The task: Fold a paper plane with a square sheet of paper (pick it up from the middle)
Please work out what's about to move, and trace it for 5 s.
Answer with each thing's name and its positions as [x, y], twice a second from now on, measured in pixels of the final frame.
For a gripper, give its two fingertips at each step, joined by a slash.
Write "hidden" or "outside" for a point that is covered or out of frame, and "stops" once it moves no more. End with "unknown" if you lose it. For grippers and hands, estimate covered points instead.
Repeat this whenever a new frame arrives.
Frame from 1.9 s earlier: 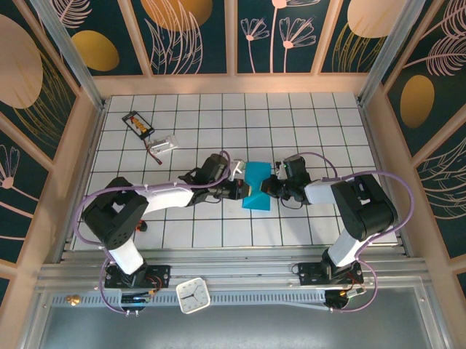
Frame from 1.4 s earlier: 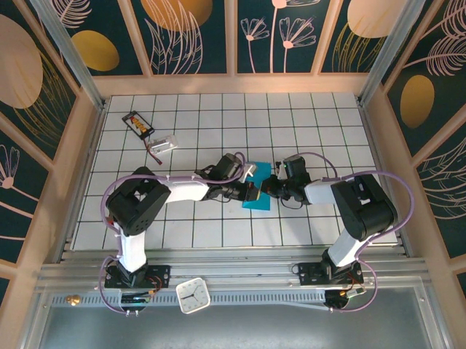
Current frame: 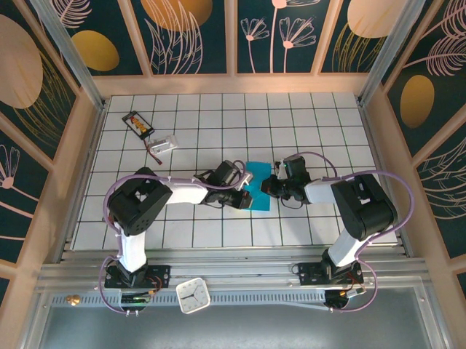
robot's left gripper: [249, 204]/[250, 204] [244, 209]/[244, 209] [241, 210]/[241, 210] [248, 203]/[248, 203] [247, 205]/[247, 205] stops
robot's right gripper: [262, 189]/[262, 189] [262, 189]/[262, 189] [262, 187]/[262, 188] [262, 187]/[262, 187] [262, 187]/[262, 187] [254, 194]/[254, 194] [252, 199]/[252, 199] [256, 193]/[256, 194] [265, 187]/[265, 187] [279, 177]/[279, 177] [261, 187]/[261, 187]

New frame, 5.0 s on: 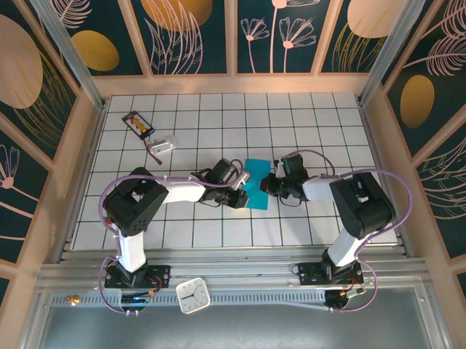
robot's left gripper: [244, 203]/[244, 203] [250, 195]/[250, 195] [253, 198]/[254, 198] [245, 205]/[245, 205] [255, 186]/[256, 186] [250, 187]/[250, 187] stops
robot's right gripper: [261, 187]/[261, 187] [259, 188]/[259, 188] [260, 187]/[260, 187] [260, 187]/[260, 187] [265, 185]/[266, 185] [265, 200]/[272, 203] [264, 201]/[271, 205] [259, 199]/[265, 203] [260, 196]/[267, 200] [260, 190]/[267, 192] [259, 195]/[264, 198]

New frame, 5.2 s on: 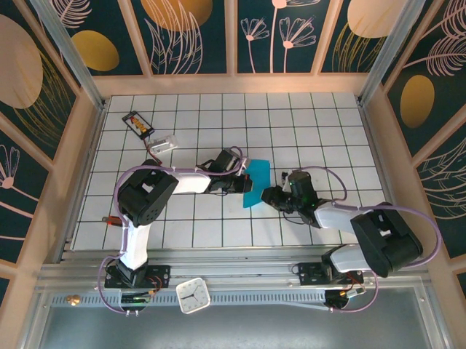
blue sheet of paper: [257, 182] [265, 167] [264, 165] [250, 186] [246, 190] stops
robot's left gripper: [250, 187]/[250, 188] [248, 175]/[258, 174] [210, 157]/[219, 151] [228, 172]/[232, 170] [243, 172]/[245, 172] [241, 177]/[242, 176] stops
robot's right gripper: [261, 196]/[264, 198] [274, 180]/[275, 180] [250, 199]/[250, 199] [244, 210]/[244, 210] [241, 208]/[242, 207] [241, 210]/[244, 208] [242, 207]/[246, 205] [242, 205]/[245, 204] [242, 206]/[246, 204] [243, 205]/[245, 204] [246, 198]/[246, 198]

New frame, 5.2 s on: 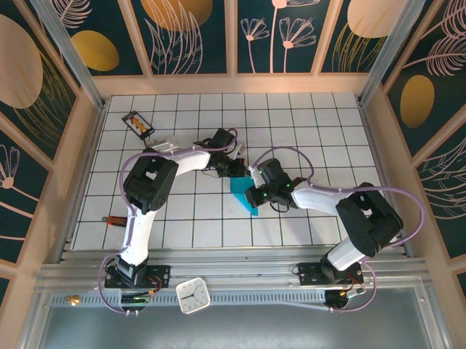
robot's left gripper: [243, 176]/[244, 176] [244, 176]/[244, 176] [244, 176]/[244, 176] [243, 176]/[244, 176] [244, 176]/[244, 176] [243, 176]/[244, 176] [243, 175]/[244, 175] [244, 176]/[244, 176] [243, 174]/[248, 174] [240, 176]/[241, 176] [248, 187]/[248, 187]

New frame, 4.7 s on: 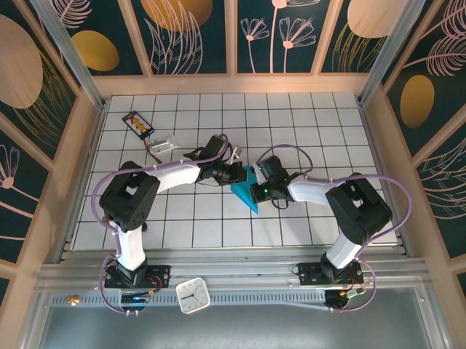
robot's left gripper: [246, 179]/[246, 179] [245, 190]/[245, 190] [242, 193]/[242, 193] [243, 190]/[243, 190] [237, 191]/[237, 191] [232, 191]/[232, 191] [242, 206]/[242, 206] [249, 205]/[249, 205] stops

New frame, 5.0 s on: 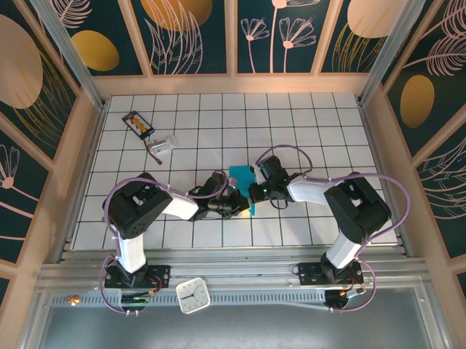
robot's left gripper: [250, 207]/[250, 207] [250, 208]/[251, 208] [247, 202]/[248, 202] [245, 176]/[245, 176] stops

